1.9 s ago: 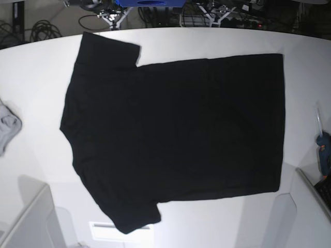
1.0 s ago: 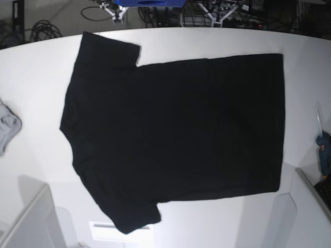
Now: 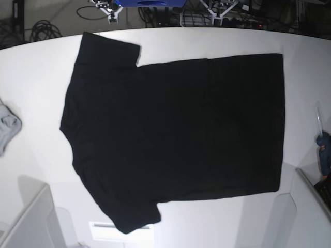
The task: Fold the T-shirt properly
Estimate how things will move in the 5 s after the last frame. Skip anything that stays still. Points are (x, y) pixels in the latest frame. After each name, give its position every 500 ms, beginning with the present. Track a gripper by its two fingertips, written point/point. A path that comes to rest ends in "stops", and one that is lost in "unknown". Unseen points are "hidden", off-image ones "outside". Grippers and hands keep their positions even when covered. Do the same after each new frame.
robot's left gripper: (213, 5)/(213, 5) outside outside outside (254, 16)/(254, 16) (274, 38)/(274, 38) (301, 56)/(283, 57) (303, 46)/(285, 48) (301, 47)/(283, 49) (286, 52)/(270, 55) (285, 62)/(270, 67)
robot's right gripper: (117, 3)/(117, 3) outside outside (78, 1)/(77, 1) (62, 38)/(61, 38) (72, 71)/(65, 68) (66, 74)/(54, 68) (71, 71)/(59, 66) (87, 71)/(75, 68) (84, 69)/(84, 69) (83, 69)/(83, 69)

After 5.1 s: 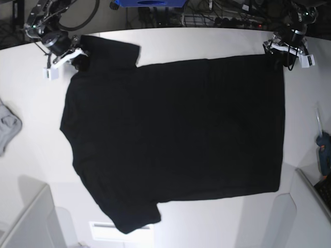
black T-shirt: (168, 130) (168, 130) (166, 123) (165, 117) (166, 118) (167, 118) (167, 126) (167, 134) (169, 139) stops
robot's left gripper: (282, 64)/(268, 68) (268, 65)/(268, 65) (273, 58)/(273, 58) (273, 46)/(272, 46) (274, 50)/(273, 50) (273, 60)/(273, 61) (279, 74)/(278, 74) (282, 89)/(282, 89) (285, 101)/(285, 101) (285, 107)/(284, 107) (280, 112)/(280, 112)
robot's right gripper: (83, 69)/(83, 69) (83, 69)/(82, 69) (76, 57)/(76, 57) (77, 49)/(77, 49) (76, 58)/(75, 58) (74, 78)/(74, 78) (72, 95)/(72, 95) (70, 113)/(70, 113) (75, 125)/(75, 125) (78, 134)/(78, 134) (81, 134)/(80, 134)

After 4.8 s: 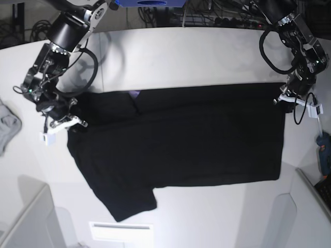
black T-shirt: (169, 142) (169, 142) (169, 142) (169, 142) (169, 142) (169, 142) (169, 142) (169, 142) (169, 142) (169, 142) (170, 134)
robot's left gripper: (283, 112)/(283, 112) (280, 112)/(280, 112) (285, 110)/(277, 114) (306, 100)/(288, 111) (300, 70)/(283, 80) (300, 72)/(282, 82) (293, 80)/(278, 91) (286, 93)/(272, 105) (273, 98)/(267, 103) (270, 98)/(269, 98) (276, 90)/(276, 90)
robot's right gripper: (81, 134)/(80, 134) (80, 135)/(80, 135) (81, 138)/(75, 134) (59, 119)/(51, 113) (64, 97)/(57, 86) (66, 105)/(61, 94) (67, 107)/(62, 96) (66, 109)/(61, 97) (66, 110)/(60, 99) (64, 104)/(63, 103) (63, 99)/(63, 98)

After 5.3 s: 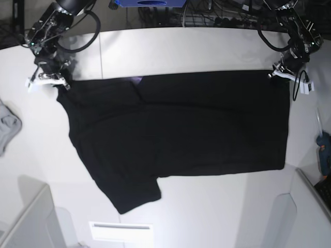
black T-shirt: (171, 131) (170, 120) (169, 110) (169, 103) (168, 99) (168, 94) (177, 88) stops
robot's left gripper: (274, 85)/(274, 85) (273, 78)/(272, 78) (273, 66)/(273, 66) (274, 55)/(273, 55) (274, 51)/(274, 51) (275, 50)/(274, 50) (284, 45)/(281, 46) (300, 50)/(283, 55) (320, 50)/(304, 58) outside/(324, 57) outside
robot's right gripper: (62, 91)/(61, 90) (60, 79)/(59, 78) (57, 68)/(56, 68) (56, 58)/(55, 57) (56, 53)/(55, 52) (56, 49)/(56, 48) (58, 51)/(54, 46) (58, 54)/(52, 47) (46, 71)/(40, 64) (46, 79)/(40, 72) (66, 101)/(59, 95)

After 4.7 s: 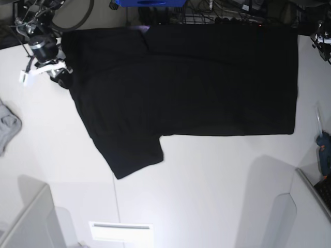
robot's left gripper: outside/(325, 59) outside outside outside outside outside outside/(322, 110) (324, 123)/(306, 130) (316, 131)/(297, 137) (305, 131)/(286, 136) (298, 132)/(280, 138)
robot's right gripper: (64, 90)/(57, 85) (69, 104)/(61, 98) (67, 141)/(59, 136) (98, 164)/(86, 160) (106, 158)/(93, 155) (106, 155)/(98, 153) (102, 153)/(102, 153) stops

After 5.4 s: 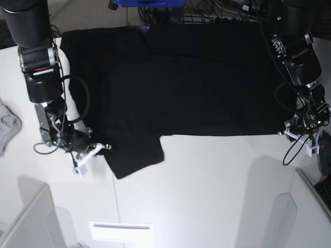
black T-shirt: (177, 88) (177, 88) (176, 89) (176, 89) (176, 88) (176, 86) (176, 82) (176, 75) (176, 71) (175, 69) (175, 67)
robot's left gripper: (295, 133)/(285, 136) (288, 135)/(287, 136) (285, 134)/(284, 134) (285, 132)/(284, 132) (288, 131)/(288, 131) (287, 125)/(286, 125) (296, 116)/(295, 116) (301, 105)/(300, 105) (301, 97)/(300, 96) (301, 91)/(300, 91) (300, 85)/(299, 85)
robot's right gripper: (102, 153)/(102, 153) (100, 157)/(100, 157) (98, 158)/(98, 158) (95, 157)/(95, 157) (98, 153)/(97, 153) (89, 147)/(89, 147) (93, 138)/(93, 138) (82, 138)/(82, 138) (85, 127)/(85, 127) (79, 119)/(79, 119) (76, 109)/(76, 109)

